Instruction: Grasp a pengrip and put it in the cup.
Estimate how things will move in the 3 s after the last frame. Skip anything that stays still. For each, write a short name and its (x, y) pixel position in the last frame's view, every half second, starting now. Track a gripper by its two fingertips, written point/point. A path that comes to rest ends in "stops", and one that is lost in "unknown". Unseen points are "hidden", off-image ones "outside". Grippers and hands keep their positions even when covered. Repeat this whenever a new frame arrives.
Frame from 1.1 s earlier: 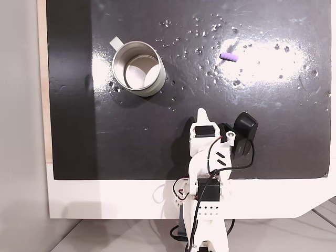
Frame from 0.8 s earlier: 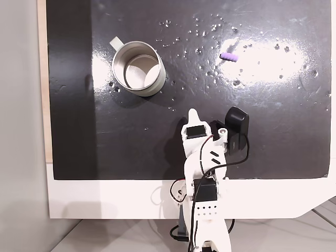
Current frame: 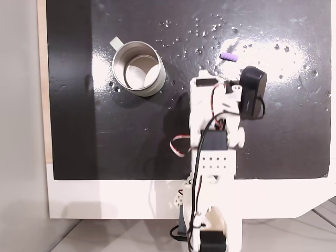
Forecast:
purple pen grip: (229, 57) hidden hidden hidden (229, 57) hidden (215, 46)
gripper: (203, 79)/(203, 79) (221, 64)/(225, 53) (224, 64)/(229, 53) (228, 67)/(232, 57) (230, 67)/(230, 66) (235, 62)/(235, 62) (178, 53)/(178, 52)

